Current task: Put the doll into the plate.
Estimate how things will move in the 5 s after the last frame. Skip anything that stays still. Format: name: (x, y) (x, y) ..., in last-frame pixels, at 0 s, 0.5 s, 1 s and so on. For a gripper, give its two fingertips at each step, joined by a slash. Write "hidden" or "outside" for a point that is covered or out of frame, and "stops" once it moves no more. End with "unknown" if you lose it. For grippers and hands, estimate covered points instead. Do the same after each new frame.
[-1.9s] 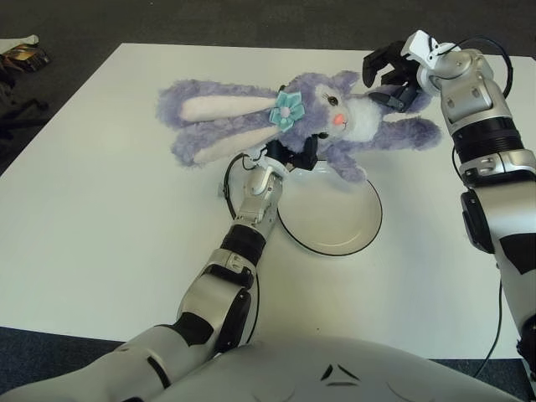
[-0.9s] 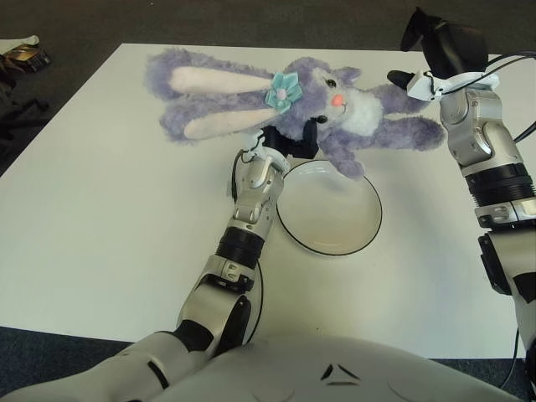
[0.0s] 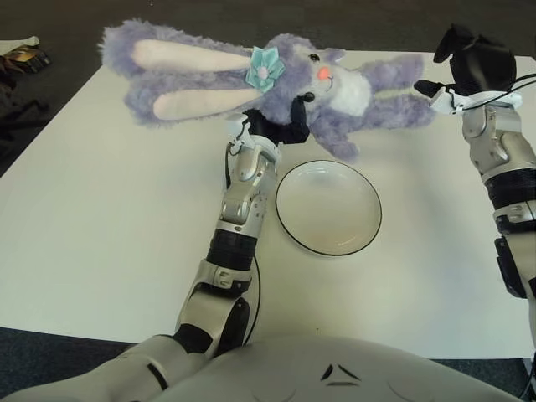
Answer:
purple plush rabbit doll: (275, 85) (270, 83) (263, 92) (251, 100) (239, 107) (241, 115) (245, 122) (254, 131) (263, 140) (270, 148) (276, 156)
left gripper: (299, 96)/(271, 50) (294, 94)/(266, 48) (284, 104)/(259, 58) (271, 111)/(250, 66) (259, 119)/(240, 75) (256, 126)/(242, 81) (253, 131)/(243, 88) (256, 136)/(247, 93) (258, 142)/(252, 98) (262, 149)/(257, 103) (266, 157)/(263, 108)
right gripper: (415, 85)/(435, 62) (425, 85)/(448, 62) (425, 93)/(449, 68) (427, 98)/(449, 65) (427, 101)/(447, 66) (426, 105)/(444, 70) (425, 106)/(441, 74) (421, 106)/(439, 76) (417, 106)/(437, 78) (414, 107)/(436, 80) (414, 109)/(434, 83)

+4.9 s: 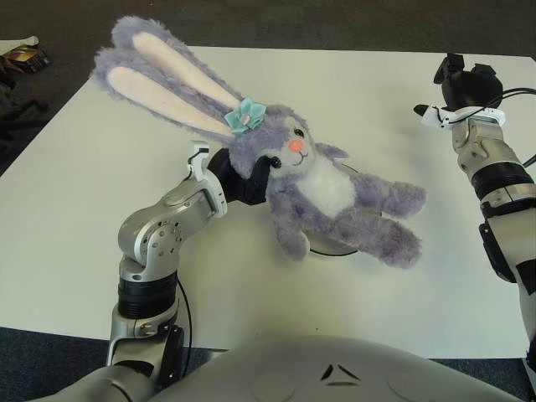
purple plush rabbit doll: (275, 156) (282, 159) (292, 168) (301, 180) (307, 177) (313, 173) (319, 170) (321, 165) (323, 160) (326, 156) (324, 162)
left gripper: (265, 157)/(262, 108) (269, 159)/(266, 110) (281, 168)/(278, 116) (286, 173)/(286, 118) (295, 173)/(293, 118) (304, 174)/(301, 119) (311, 174)/(307, 118) (313, 169)/(308, 114) (315, 164)/(309, 110) (318, 163)/(310, 108) (314, 177)/(311, 111)

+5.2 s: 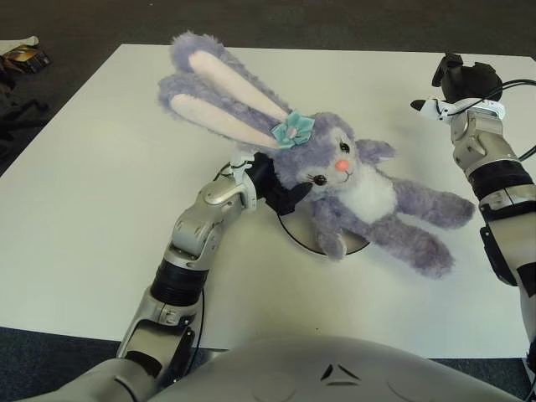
purple plush rabbit doll: (322, 166) (317, 176) (318, 175) (318, 176) (317, 179) (314, 180) (311, 179) (308, 179) (308, 179) (306, 179) (302, 177)
left gripper: (311, 185)/(310, 114) (297, 198)/(308, 123) (292, 191)/(308, 119) (288, 186)/(307, 116) (280, 181)/(297, 113) (251, 163)/(259, 89) (228, 148)/(232, 59) (213, 143)/(215, 40) (204, 131)/(198, 32) (185, 98)/(159, 14) (177, 84)/(143, 6)

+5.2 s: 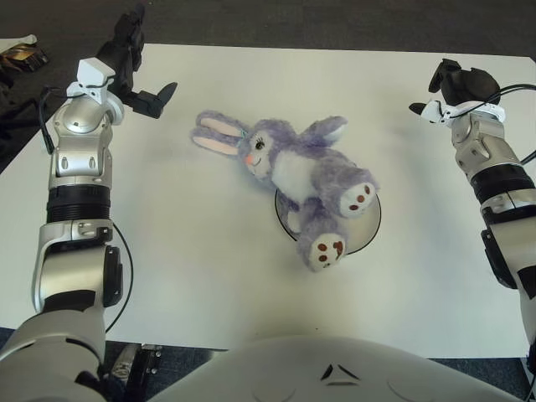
left gripper: (177, 83)/(142, 5) (180, 64)/(149, 23) (198, 62)/(196, 51) (205, 66)/(204, 56) (211, 70)/(211, 60) (216, 75)/(218, 66) (224, 85)/(226, 77) (218, 84)/(219, 79) (209, 79)/(210, 75) (202, 72)/(202, 69) (197, 67)/(195, 65)
right gripper: (409, 107)/(430, 91) (408, 100)/(430, 84) (402, 93)/(425, 81) (393, 93)/(416, 79) (382, 95)/(404, 78) (367, 111)/(385, 80) (368, 140)/(375, 88) (377, 166)/(375, 104) (379, 189)/(367, 119) (378, 209)/(358, 134) (377, 226)/(349, 148)

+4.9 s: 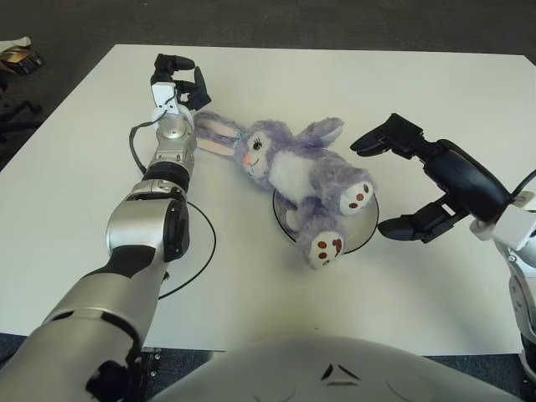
purple plush rabbit doll: (298, 177) (298, 177) (298, 177) (296, 178) (291, 178) (282, 172) stops
left gripper: (197, 66)/(195, 64) (198, 69)/(195, 65) (196, 70)/(194, 67) (203, 74)/(199, 70) (210, 76)/(207, 73) (214, 78)/(212, 74) (214, 78)/(212, 75) (215, 77)/(212, 74) (213, 79)/(210, 75) stops
right gripper: (378, 226)/(350, 147) (373, 227)/(343, 151) (369, 235)/(333, 161) (368, 234)/(326, 165) (352, 225)/(314, 162) (347, 217)/(310, 156) (341, 210)/(308, 152) (339, 206)/(306, 142) (339, 201)/(307, 137) (339, 201)/(307, 137) (337, 205)/(303, 146)

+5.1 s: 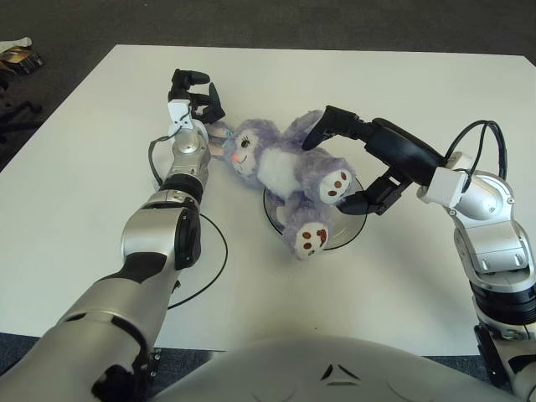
purple plush rabbit doll: (285, 171) (285, 171) (281, 177) (280, 180) (282, 179) (287, 176) (295, 173) (301, 178) (304, 180) (303, 185) (301, 189)
white plate with dark rim: (316, 203) (316, 203) (316, 203) (316, 203) (316, 203) (316, 203) (317, 204) (326, 217) (330, 224) (332, 230) (333, 235)
left gripper: (212, 83)/(209, 80) (213, 83)/(210, 80) (213, 82)/(210, 78) (213, 81)/(211, 78) (212, 81)/(210, 78) (209, 80)/(208, 78) (181, 66)/(180, 62) (132, 61)/(140, 55) (108, 59)/(122, 50) (124, 66)/(133, 57) (137, 70)/(142, 63)
right gripper: (337, 206)/(302, 148) (333, 209)/(296, 154) (327, 215)/(293, 168) (323, 214)/(300, 178) (322, 203)/(309, 169) (328, 191)/(319, 160) (345, 179)/(336, 151) (360, 173)/(338, 146) (369, 167)/(343, 144) (380, 165)/(348, 144) (388, 163)/(352, 144)

